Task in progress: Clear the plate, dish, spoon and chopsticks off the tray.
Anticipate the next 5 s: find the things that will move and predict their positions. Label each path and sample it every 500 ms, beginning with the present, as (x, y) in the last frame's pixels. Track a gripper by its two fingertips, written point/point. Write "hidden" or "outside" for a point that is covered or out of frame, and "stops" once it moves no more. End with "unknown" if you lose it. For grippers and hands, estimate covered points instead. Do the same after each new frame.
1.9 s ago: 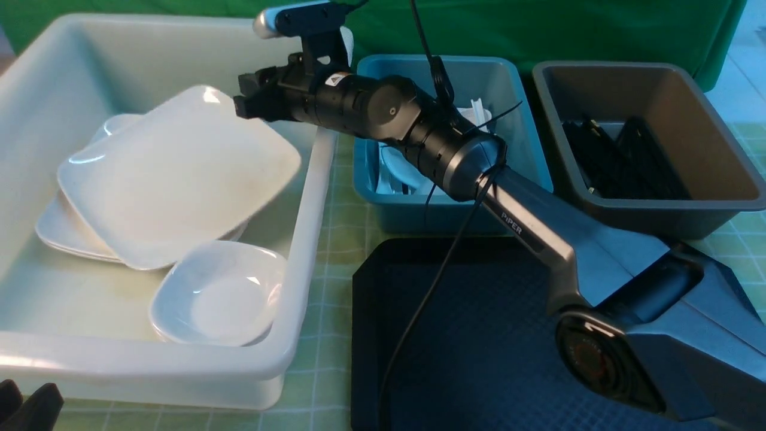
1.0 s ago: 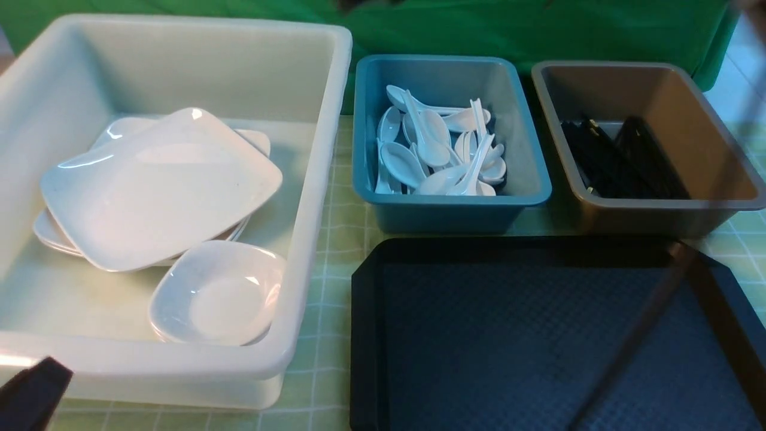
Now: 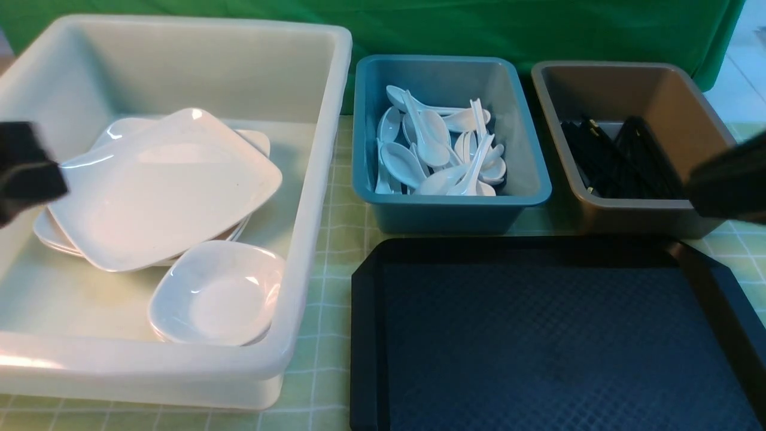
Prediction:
white rectangular plate: (162, 189) (162, 189) (162, 189) (162, 189) (162, 189) (162, 189) (163, 189) (166, 187) (171, 185) (168, 176) (143, 160)
robot's left gripper: (47, 173)/(47, 173) (38, 167)/(38, 167) (123, 221)/(124, 220) (128, 247)/(132, 245) (75, 201)/(82, 200) (68, 225)/(78, 220) (56, 232)/(89, 211) (60, 227)/(91, 206) (77, 242)/(107, 221) (95, 228)/(101, 224) (36, 157)/(40, 157)
robot's right gripper: (701, 191)/(704, 186) (717, 247)/(722, 241) (686, 257)/(691, 250) (681, 259)/(687, 251) (681, 259)/(687, 250) (679, 256)/(686, 247) (671, 237)/(678, 228) (670, 235)/(677, 226) (665, 222)/(673, 213) (665, 222)/(673, 213) (661, 211)/(669, 202)

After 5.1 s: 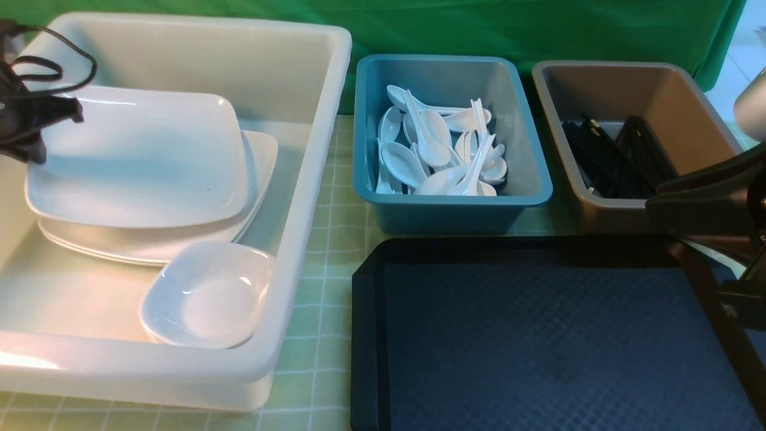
white rectangular plate: (138, 157) (153, 179) (159, 188) (159, 188) (161, 186) (162, 184) (154, 187) (141, 192) stops
stack of white plates: (160, 190) (160, 190) (160, 190) (160, 190) (160, 190) (160, 190) (154, 193) (142, 198) stops
robot's left gripper: (32, 150)/(36, 150) (20, 147)/(41, 149) (121, 140)/(145, 143) (239, 195)/(239, 195) (202, 221)/(202, 221) (112, 204)/(112, 204) (61, 227)/(61, 227) (32, 192)/(32, 192) (8, 115)/(8, 115) (50, 128)/(50, 128) (54, 111)/(54, 111)
robot's right gripper: (661, 209)/(669, 200) (659, 208)/(667, 199) (658, 208)/(666, 200) (658, 208)/(666, 200) (660, 216)/(669, 207) (662, 223)/(672, 212) (662, 227)/(674, 216) (680, 229)/(687, 222) outside outside outside

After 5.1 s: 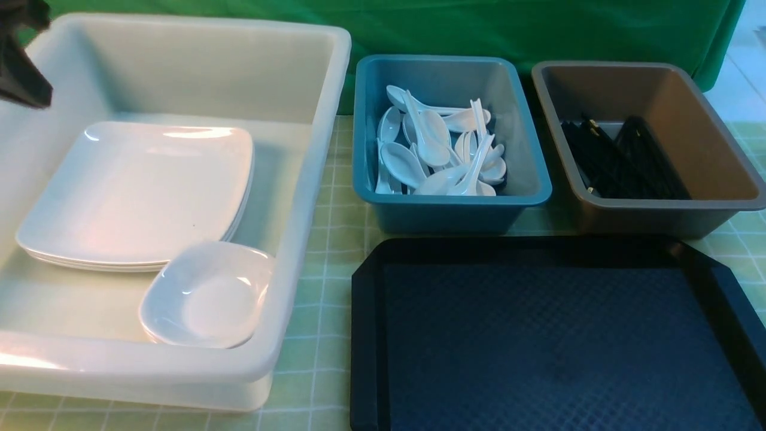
robot's left gripper: (41, 88)/(41, 88) outside outside (15, 223)/(15, 223) (29, 238)/(29, 238) outside outside (9, 381)/(11, 381) (19, 394)/(20, 394) stops

